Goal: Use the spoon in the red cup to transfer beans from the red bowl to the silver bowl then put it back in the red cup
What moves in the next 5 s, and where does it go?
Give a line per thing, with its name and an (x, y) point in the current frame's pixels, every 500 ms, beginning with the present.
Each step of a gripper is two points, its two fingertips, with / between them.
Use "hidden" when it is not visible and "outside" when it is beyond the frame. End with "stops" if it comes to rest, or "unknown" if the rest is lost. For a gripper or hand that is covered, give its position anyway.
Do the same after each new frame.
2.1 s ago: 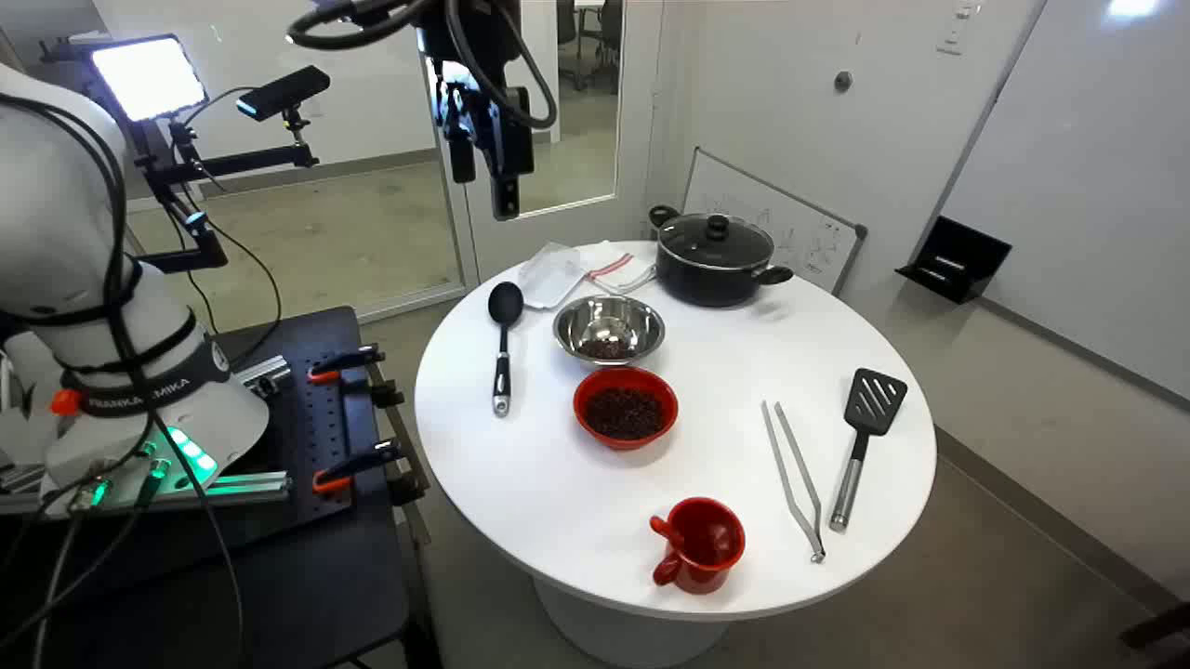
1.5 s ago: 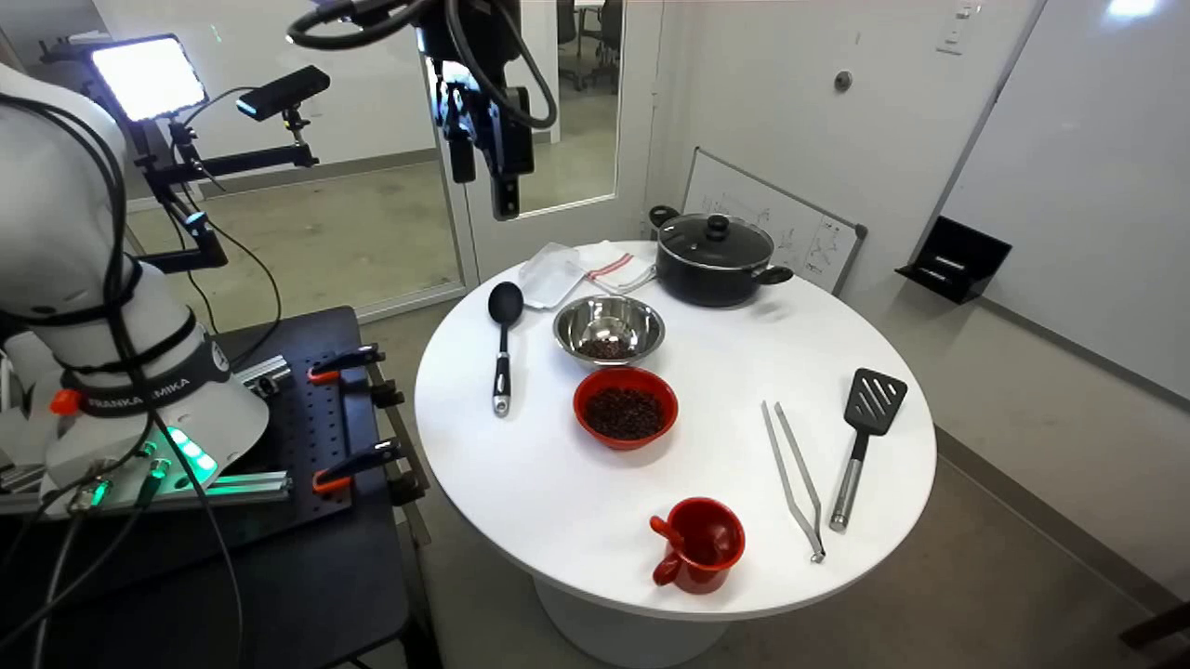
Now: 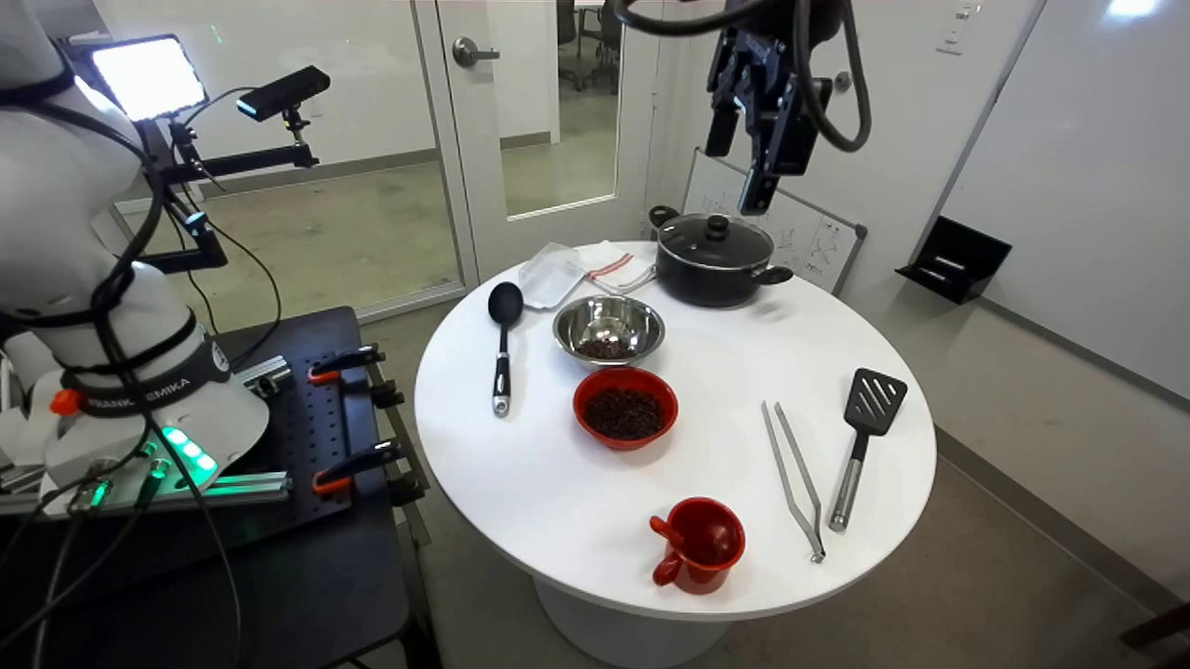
gripper: (750, 218)/(717, 164) (776, 221)/(777, 151) (775, 227)/(778, 156) (764, 375)/(789, 294) (762, 393)/(759, 308) (816, 368)/(769, 304) (892, 357)/(805, 308) (883, 329)/(787, 294) (902, 329)/(797, 304) (888, 304)/(778, 314) (877, 322)/(779, 359)

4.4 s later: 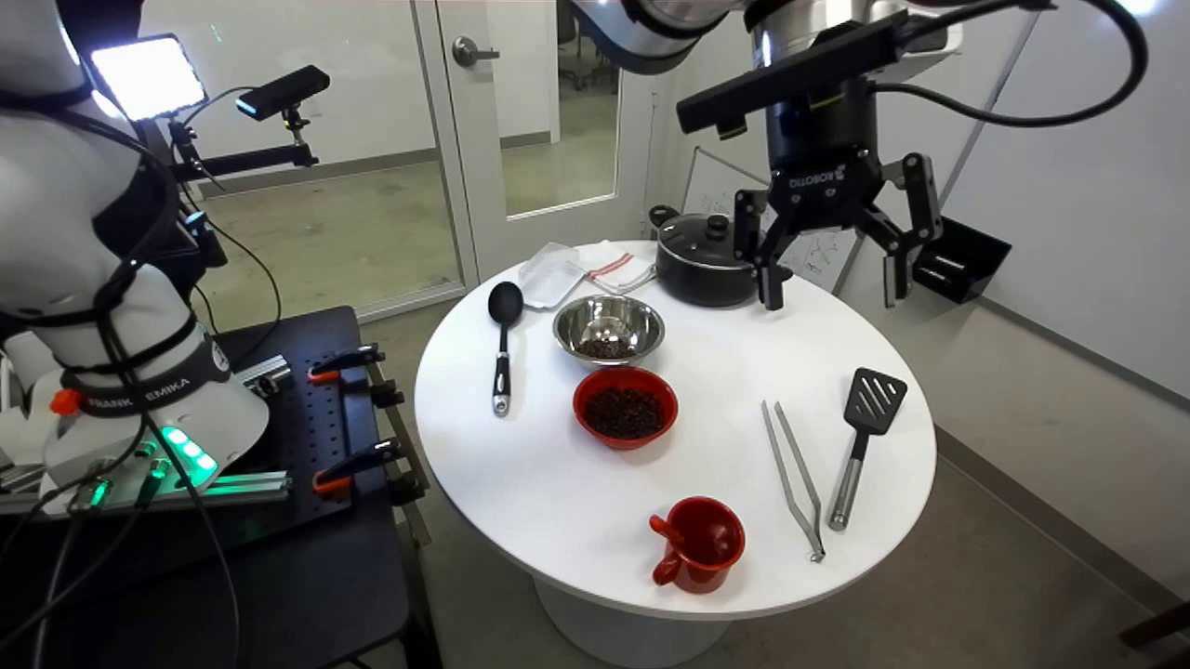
gripper: (895, 309)/(783, 313) (878, 316)/(777, 347) (869, 331)/(774, 373) (864, 324)/(775, 371) (818, 323)/(755, 376) (795, 346)/(738, 399) (809, 364)/(748, 423) (800, 344)/(735, 401) (805, 344)/(738, 402) (798, 352)/(733, 410) (747, 424)/(683, 473)

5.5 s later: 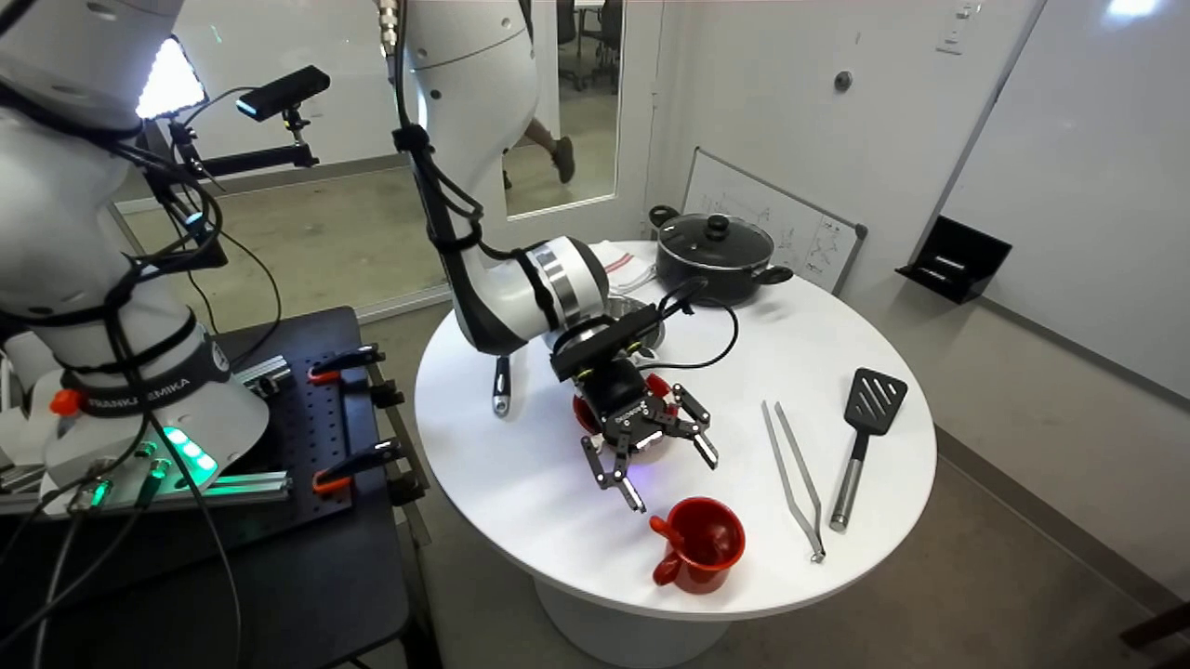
small spoon with red handle: (681, 546) (681, 546) (681, 546) (682, 546) (683, 545) (684, 544) (688, 541) (691, 538) (692, 530) (690, 511) (688, 489)
gripper: (716, 464)/(651, 506) (712, 489)/(645, 528) (721, 517)/(650, 555) (719, 527)/(648, 564) (721, 538)/(663, 569) (706, 560)/(690, 568) (708, 562)/(703, 565) (708, 559)/(704, 561) (709, 544)/(704, 547) (708, 527)/(704, 530) (710, 505)/(705, 508)

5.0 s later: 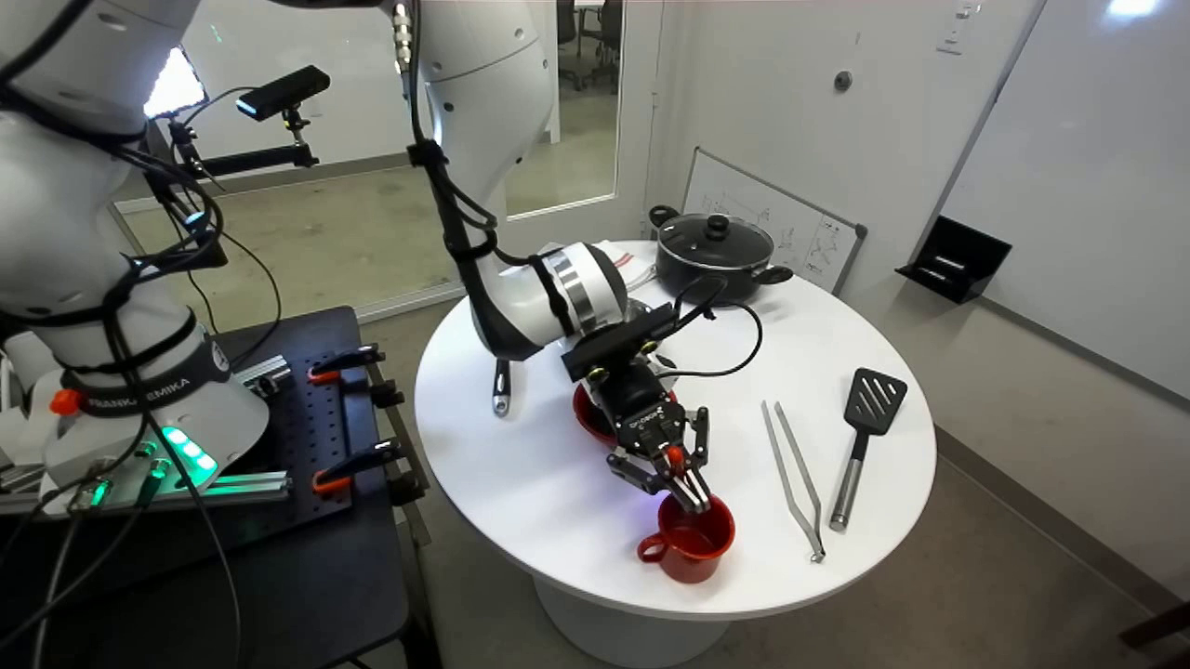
small spoon with red handle: (688, 489) (687, 464) (678, 445) (666, 431) (645, 414) (630, 409) (622, 409) (621, 409) (617, 405) stops
gripper: (710, 505)/(705, 508) (712, 478)/(707, 481) (715, 457)/(710, 461) (707, 443)/(703, 447) (668, 424)/(665, 428) (659, 413)/(656, 417) (643, 411)/(641, 415) (643, 409)/(640, 412) (633, 416)/(631, 419) (635, 393)/(633, 396) (636, 397)/(634, 400)

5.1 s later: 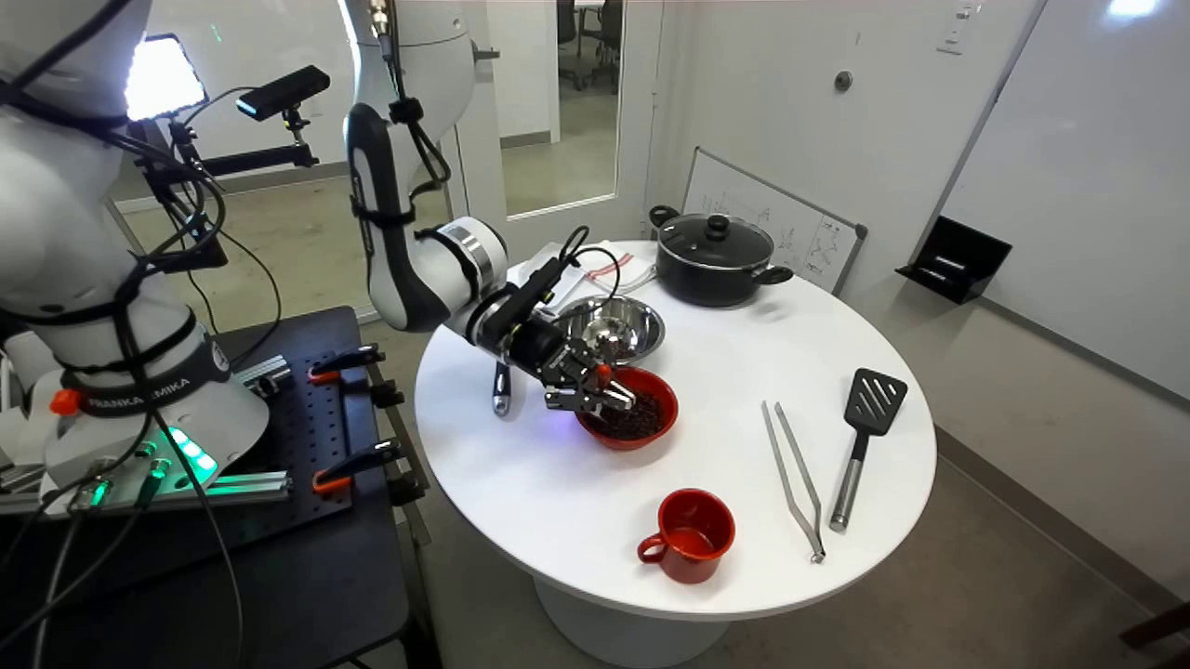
small spoon with red handle: (617, 398) (614, 405) (616, 409) (618, 414) (620, 417) (622, 419) (623, 422) (622, 419) (621, 412) (624, 404) (624, 394)
gripper: (635, 399)/(633, 403) (630, 410)/(628, 413) (628, 415)/(625, 419) (630, 424)/(628, 427) (633, 425)/(630, 428) (634, 426)/(632, 429) (635, 427)/(633, 431) (634, 426)/(631, 429) (633, 412)/(631, 416) (637, 401)/(635, 405) (639, 393)/(637, 397)

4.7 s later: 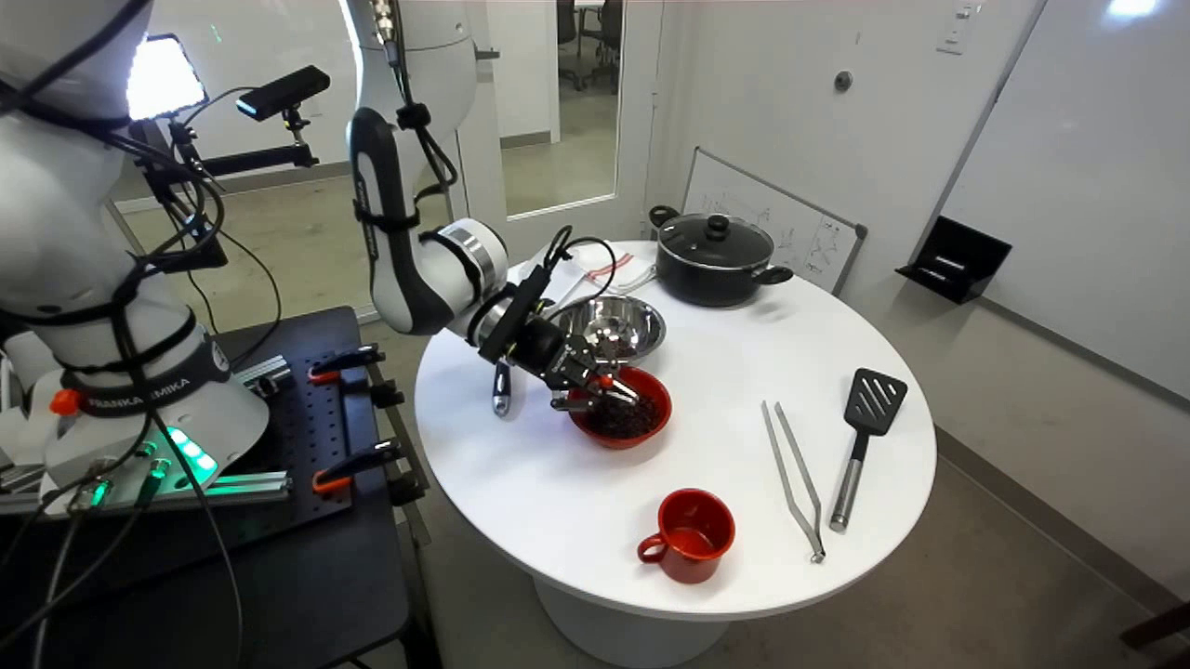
small spoon with red handle: (627, 400) (622, 389) (617, 379) (612, 370) (612, 365) (613, 360) (613, 356) (611, 356) (610, 360) (609, 369) (607, 388)
gripper: (638, 397)/(636, 401) (638, 390)/(636, 394) (631, 377)/(629, 381) (626, 365)/(624, 369) (626, 360)/(624, 364) (628, 354)/(626, 358) (626, 350)/(624, 354) (623, 350)/(621, 354) (623, 355)/(621, 359) (623, 368)/(621, 371) (620, 388)/(617, 391)

